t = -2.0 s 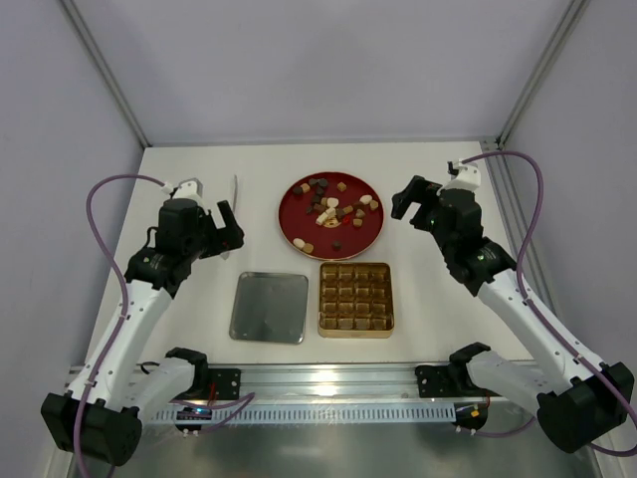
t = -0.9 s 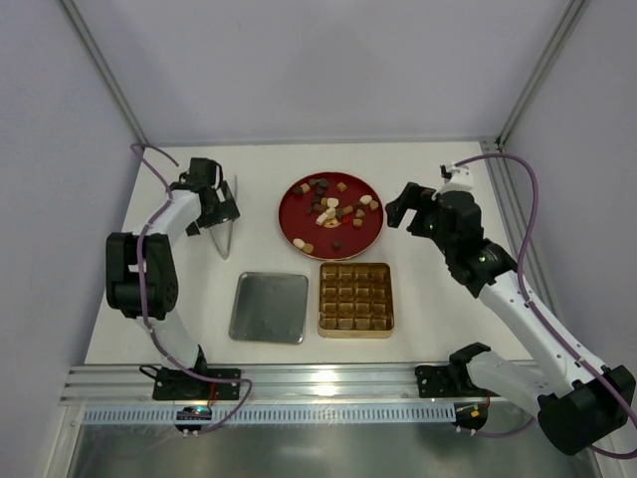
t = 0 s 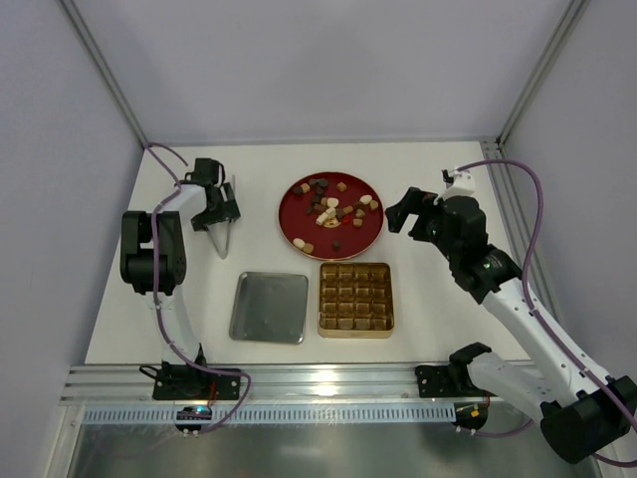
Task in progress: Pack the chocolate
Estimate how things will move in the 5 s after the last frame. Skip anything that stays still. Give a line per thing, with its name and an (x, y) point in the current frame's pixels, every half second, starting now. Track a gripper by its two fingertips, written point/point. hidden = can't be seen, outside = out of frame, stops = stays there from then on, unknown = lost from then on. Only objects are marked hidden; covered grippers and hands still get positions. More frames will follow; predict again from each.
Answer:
metal tongs: (220, 217) (219, 217) (220, 216) (220, 216) (221, 219) (221, 220) (220, 224) (217, 208) (228, 202) (269, 202) (300, 211)
robot's left gripper: (207, 229)/(233, 220) (211, 228)/(230, 221) (211, 226)/(229, 219) (212, 226)/(231, 220) (210, 230)/(233, 223) (207, 233)/(234, 226) (213, 233)/(229, 229) (213, 220)/(228, 216) (221, 210)/(237, 208) (259, 208)/(276, 208) (293, 215)/(308, 217)

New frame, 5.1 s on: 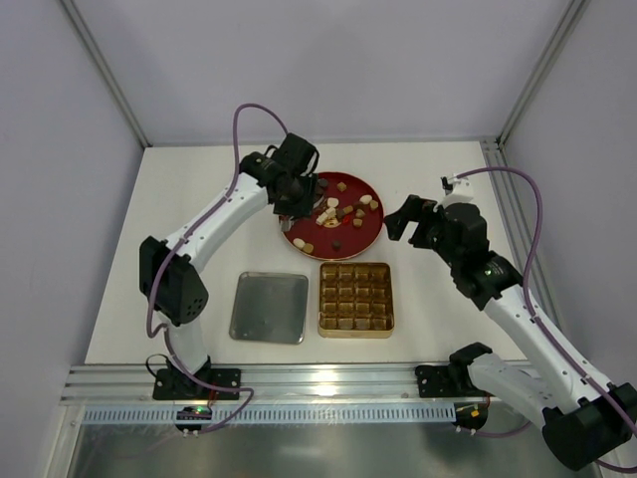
metal tongs: (304, 212) (307, 215) (308, 217) (308, 219) (308, 221) (308, 219) (303, 217) (303, 247) (302, 273) (304, 279) (305, 278)
white rectangular chocolate: (321, 218) (322, 219) hidden hidden hidden hidden hidden hidden hidden hidden (329, 274)
robot's left gripper: (294, 216)/(309, 217) (299, 220)/(313, 222) (301, 223)/(315, 225) (300, 227)/(314, 229) (301, 230)/(311, 232) (303, 228)/(311, 229) (302, 222)/(310, 224) (298, 248)/(306, 250) (296, 279)/(304, 281) (298, 283)/(306, 286) (297, 285)/(306, 288)

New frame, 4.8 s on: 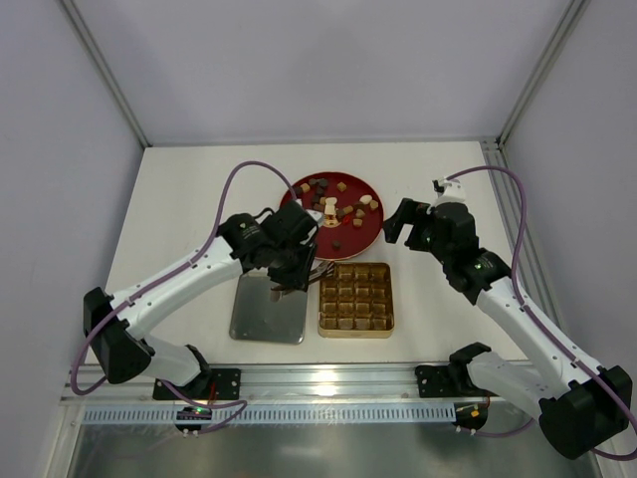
metal tongs: (304, 280) (307, 276) (310, 255) (306, 235) (299, 238) (297, 246) (297, 248) (299, 247) (301, 243) (303, 234) (304, 231)
caramel square chocolate: hidden hidden hidden (308, 248) (308, 248) (308, 248) (308, 249) (311, 250) (314, 249) (318, 240) (319, 235)
robot's left gripper: (298, 285)/(306, 288) (297, 283)/(308, 287) (307, 256)/(320, 260) (298, 238)/(310, 241) (291, 244)/(303, 248) (288, 250)/(300, 254) (288, 251)/(300, 255) (291, 253)/(302, 257) (295, 251)/(304, 254) (301, 237)/(309, 239) (302, 237)/(309, 240)

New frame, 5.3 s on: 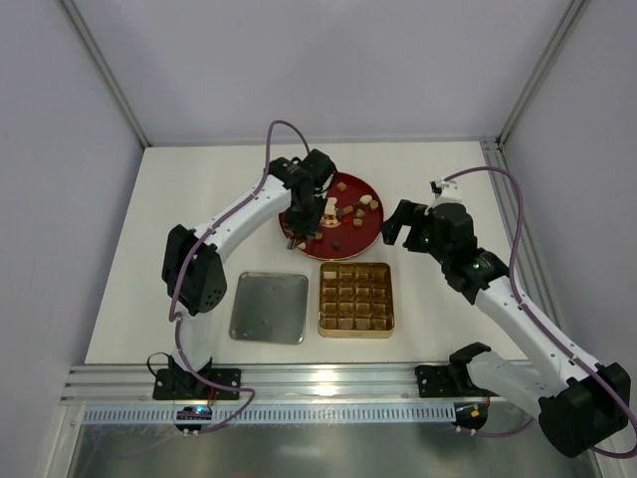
metal tongs: (304, 233) (304, 227) (302, 230) (302, 231) (301, 232) (301, 232) (301, 231) (301, 228) (302, 230) (311, 252) (320, 271)
robot's left gripper: (300, 237)/(310, 240) (298, 233)/(312, 237) (294, 238)/(308, 243) (295, 238)/(306, 241) (293, 238)/(307, 242) (293, 240)/(306, 244) (295, 241)/(304, 244) (297, 235)/(306, 237) (299, 236)/(307, 239) (309, 250)/(317, 254) (314, 274)/(322, 279)

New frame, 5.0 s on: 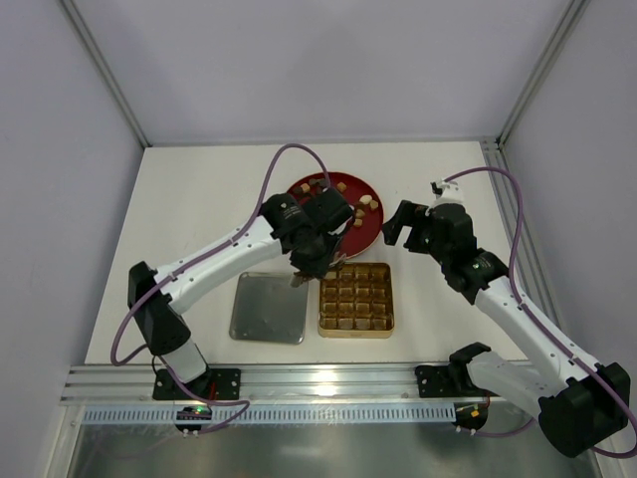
metal tongs: (320, 270) (325, 276) (326, 276) (328, 270) (320, 238) (306, 209) (302, 210) (299, 213) stops
robot's left gripper: (312, 273)/(321, 277) (319, 277)/(327, 281) (319, 277)/(330, 282) (319, 277)/(330, 282) (311, 232)/(325, 236) (300, 213)/(312, 215) (291, 215)/(303, 217) stops

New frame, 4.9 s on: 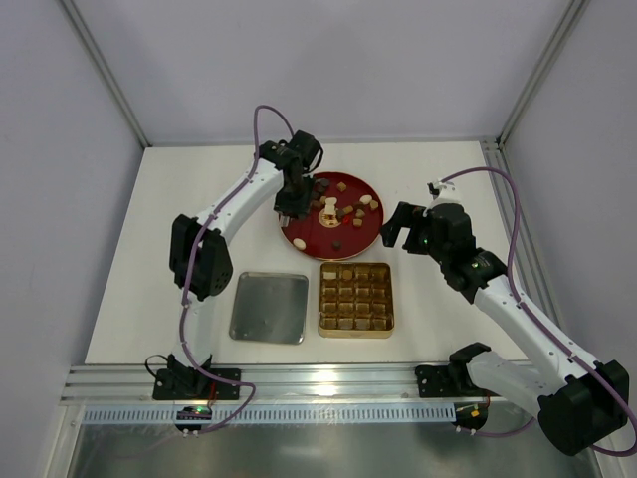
metal tongs: (297, 210) (296, 211) (294, 212) (292, 213) (296, 216) (305, 224) (313, 250) (321, 270) (335, 275) (342, 277) (345, 267)
robot's left gripper: (290, 218)/(301, 220) (290, 218)/(301, 221) (291, 219)/(299, 220) (289, 221)/(296, 223) (292, 226)/(300, 228) (302, 231)/(310, 233) (311, 256)/(319, 259) (316, 273)/(324, 277) (330, 277)/(339, 282) (336, 278)/(346, 283) (336, 277)/(348, 284)

